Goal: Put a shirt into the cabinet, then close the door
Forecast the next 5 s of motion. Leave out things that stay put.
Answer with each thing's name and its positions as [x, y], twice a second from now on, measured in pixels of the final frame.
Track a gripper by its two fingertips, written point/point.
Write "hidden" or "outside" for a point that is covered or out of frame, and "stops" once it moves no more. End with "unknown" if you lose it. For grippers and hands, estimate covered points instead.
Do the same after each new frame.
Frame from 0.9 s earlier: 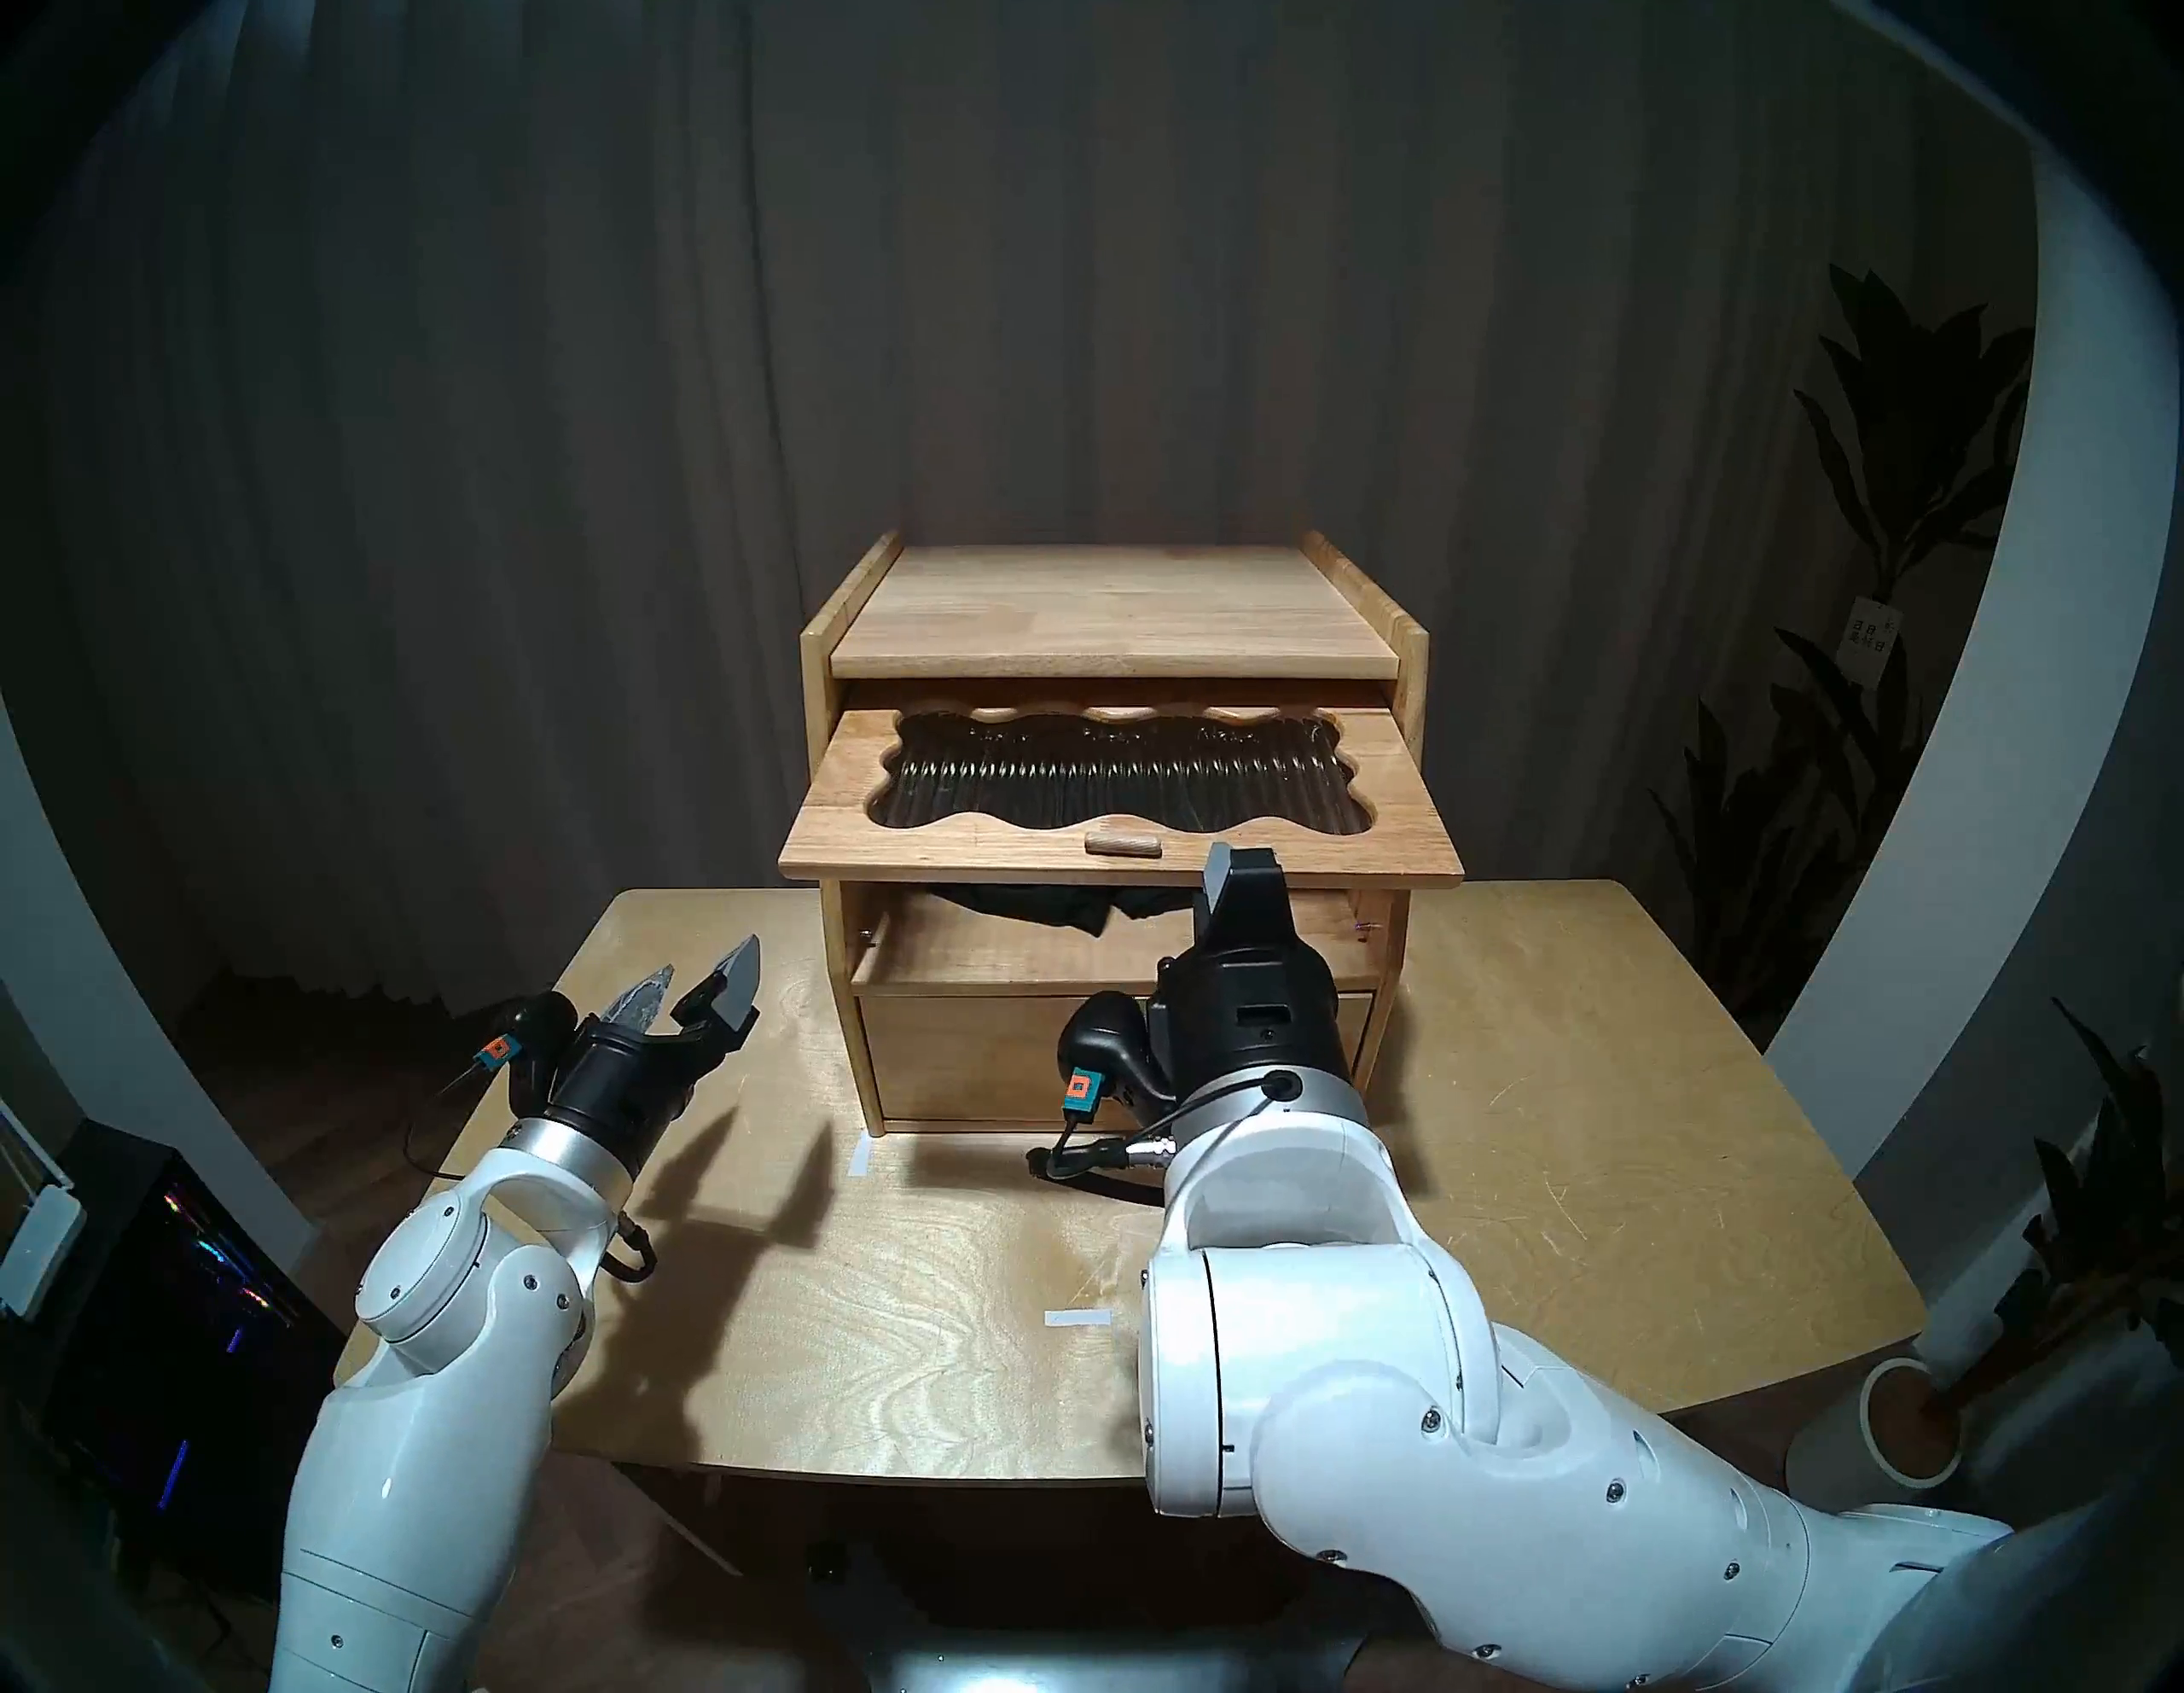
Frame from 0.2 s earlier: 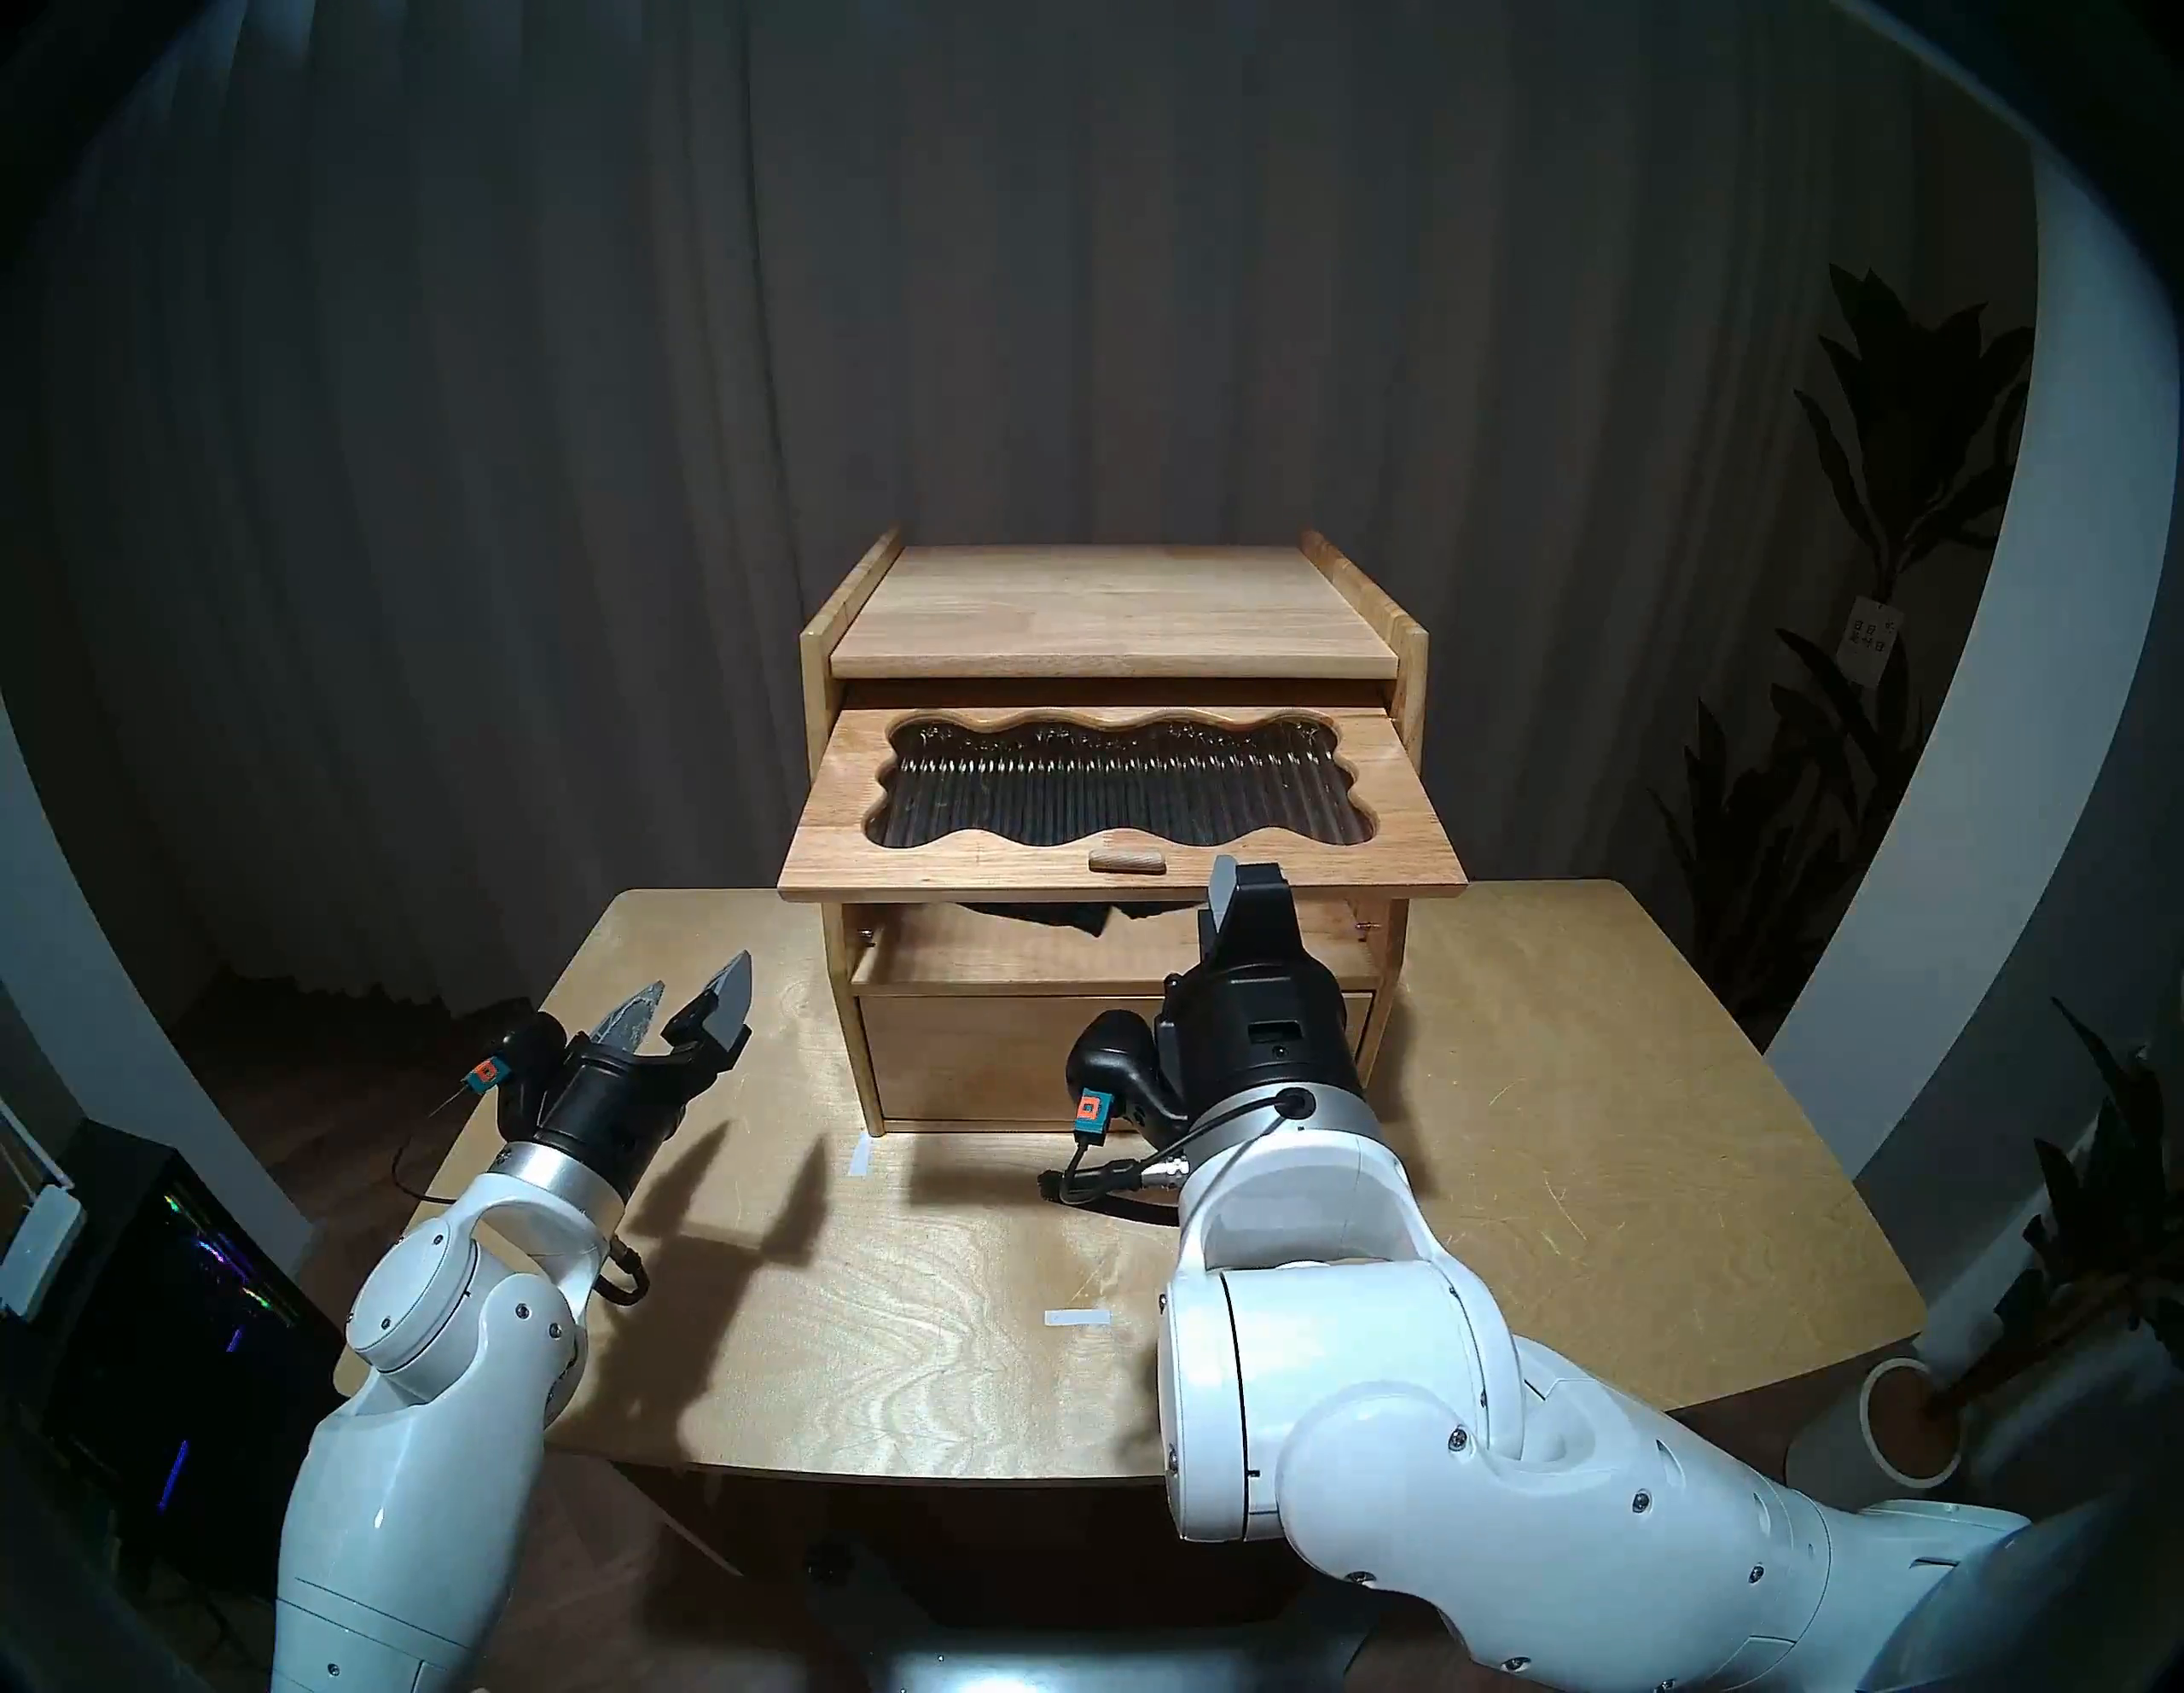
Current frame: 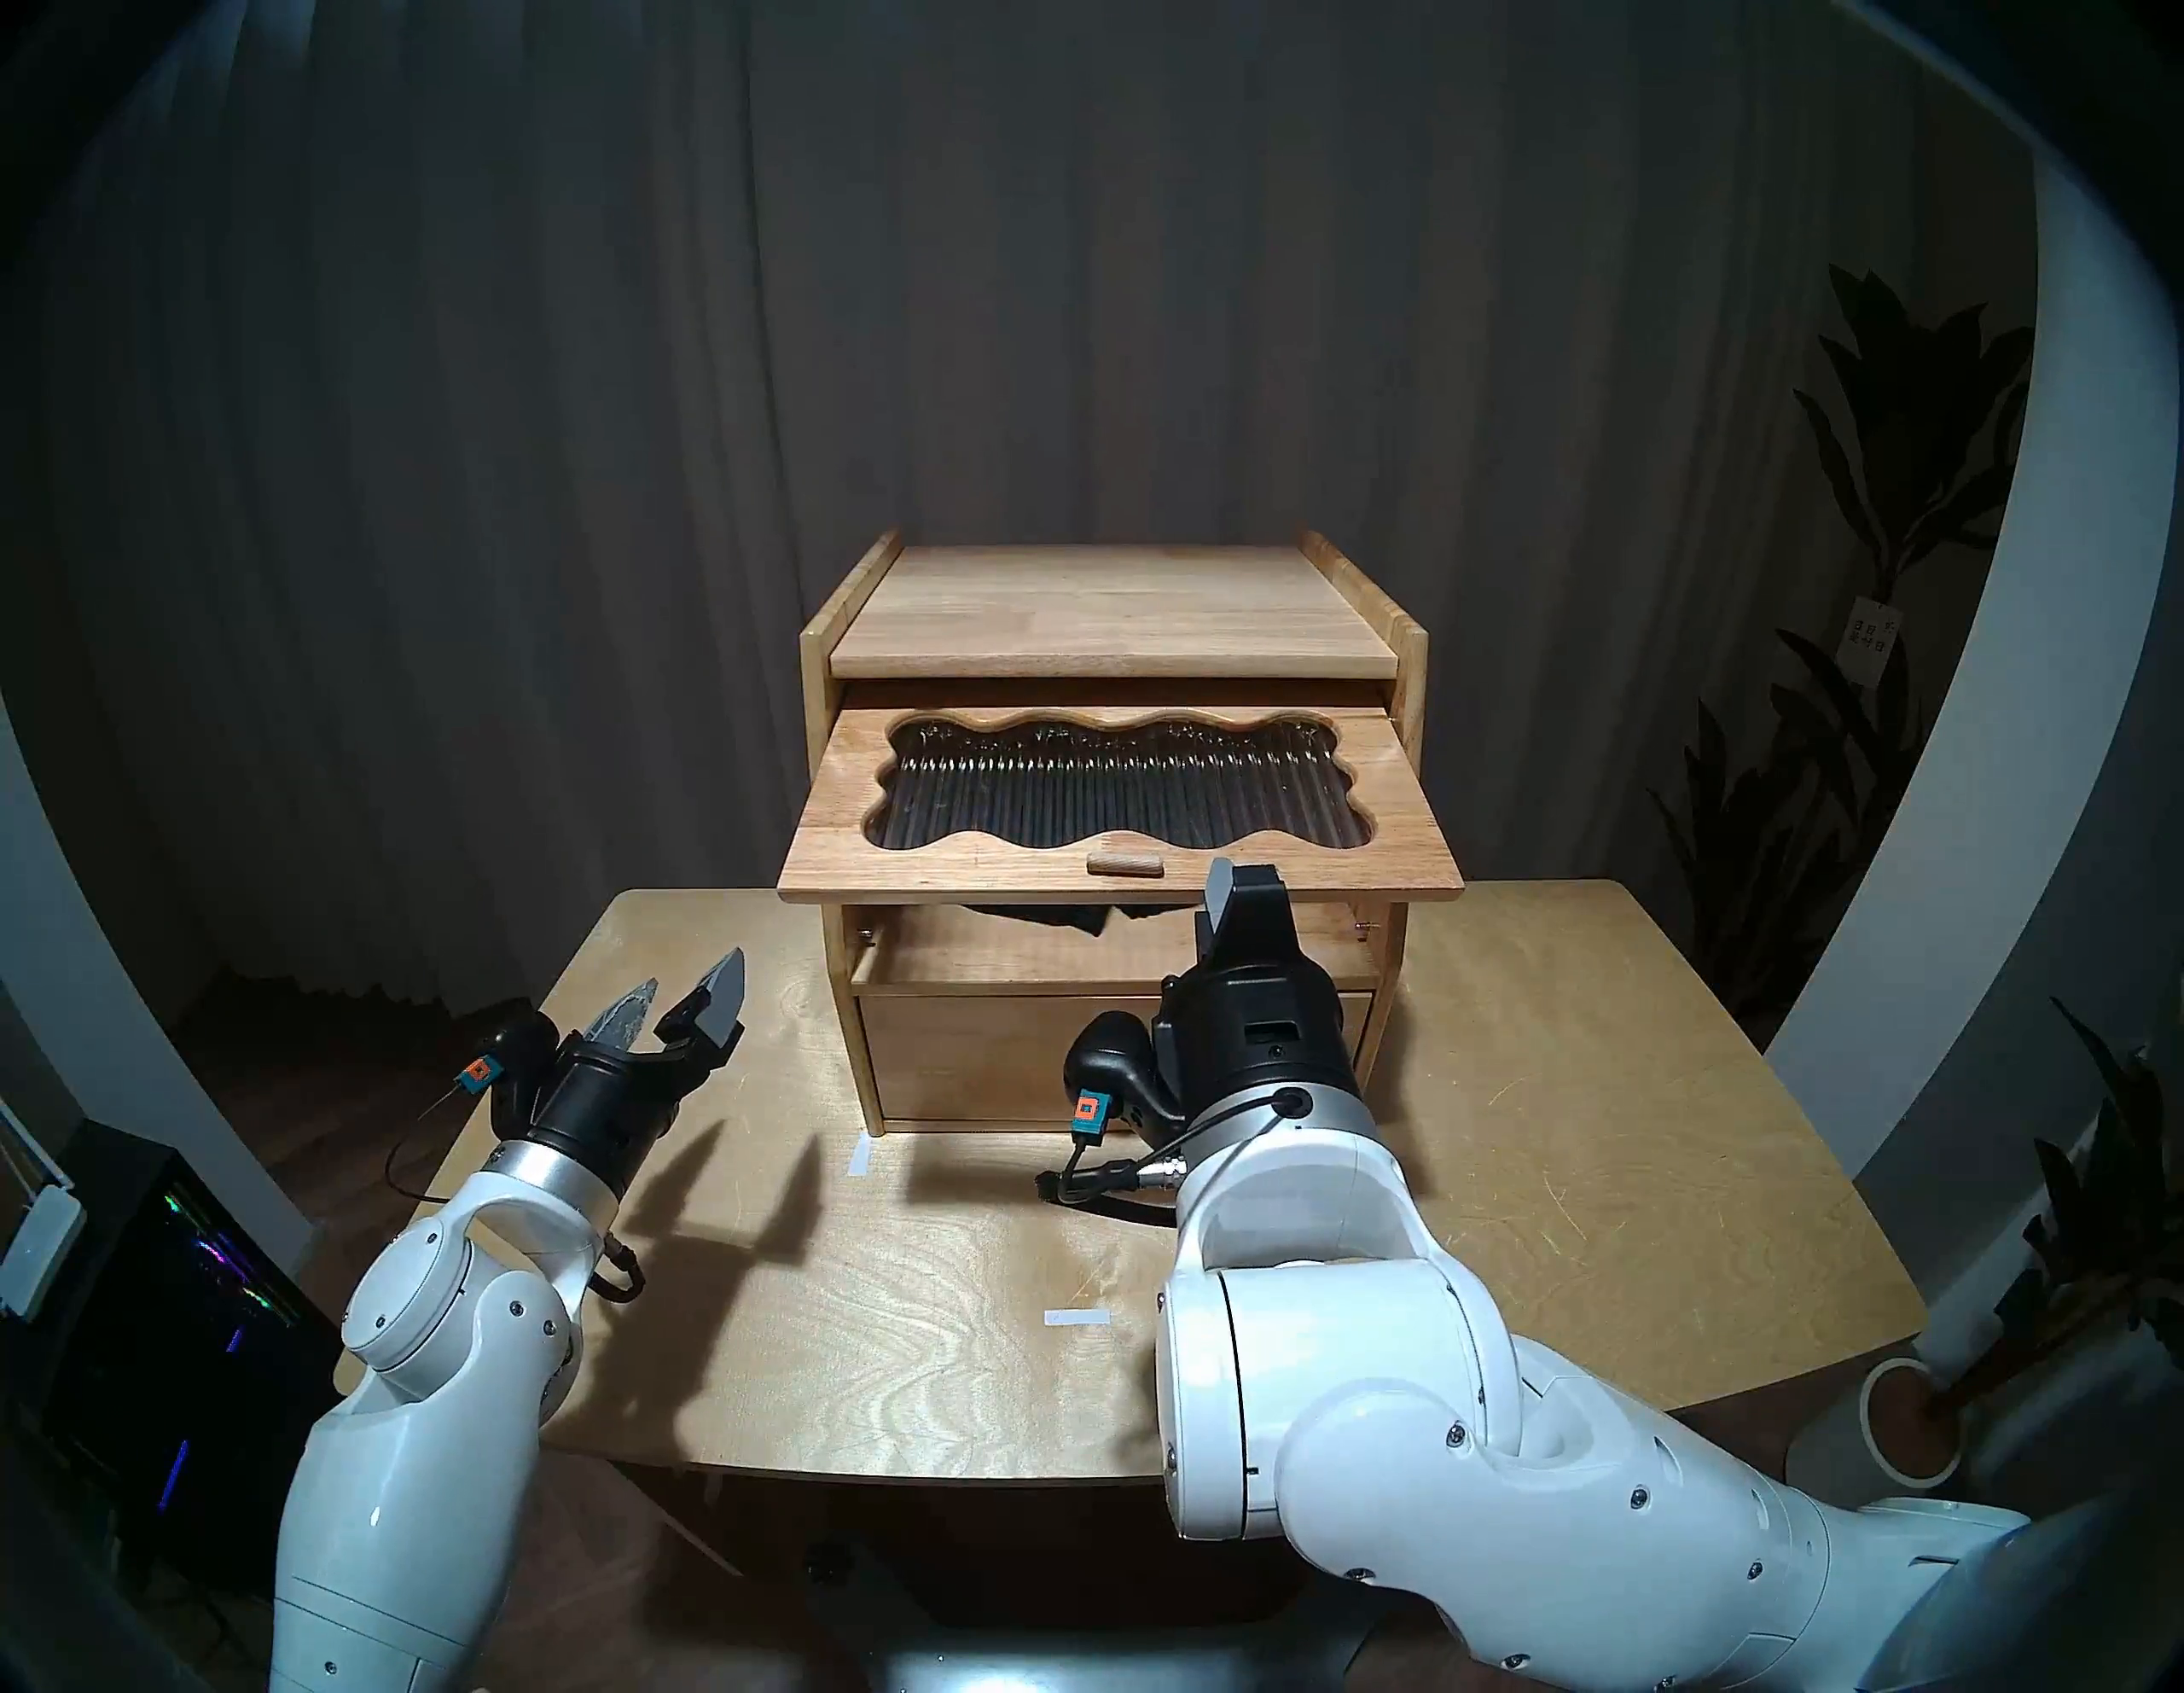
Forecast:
robot's left gripper: [662, 982]/[736, 957] [664, 988]/[737, 963] [652, 994]/[726, 968] [655, 996]/[728, 971] [684, 995]/[758, 974] [727, 988]/[803, 971] [784, 982]/[861, 970] [792, 958]/[872, 947] [754, 932]/[837, 918] [717, 910]/[804, 892] [666, 880]/[756, 857]
robot's right gripper: [1222, 877]/[1221, 882] [1221, 880]/[1220, 886] [1187, 997]/[1187, 1002] [1195, 844]/[1193, 849] [1250, 746]/[1248, 751] [1349, 724]/[1346, 728] [1508, 699]/[1504, 702] [1632, 728]/[1628, 731] [1711, 788]/[1707, 790] [1734, 934]/[1730, 936] [1763, 1031]/[1759, 1032]

